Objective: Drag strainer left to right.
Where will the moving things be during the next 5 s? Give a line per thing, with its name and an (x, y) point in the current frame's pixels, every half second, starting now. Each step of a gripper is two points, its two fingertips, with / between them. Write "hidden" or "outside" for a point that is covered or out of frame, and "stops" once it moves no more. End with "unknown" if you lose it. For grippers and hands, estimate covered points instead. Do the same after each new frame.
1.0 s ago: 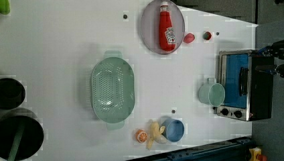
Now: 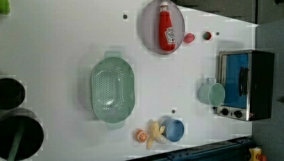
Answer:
green strainer: (113, 90) (113, 90) (113, 90) (113, 90) (114, 90) (117, 90) (126, 88) (137, 88) (152, 88) (171, 85) (186, 85)
black robot gripper: outside outside (126, 89)/(135, 113) (111, 82)/(116, 104) (115, 85)/(120, 106) (119, 78)/(122, 99) (129, 77)/(131, 98) (141, 78)/(142, 98) (155, 77)/(156, 96) (173, 75)/(174, 93) (188, 75)/(188, 92)

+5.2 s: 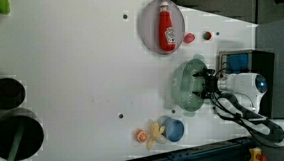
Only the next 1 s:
black robot gripper: (193, 75)/(192, 92) (192, 78)/(194, 95) (204, 78)/(210, 96)

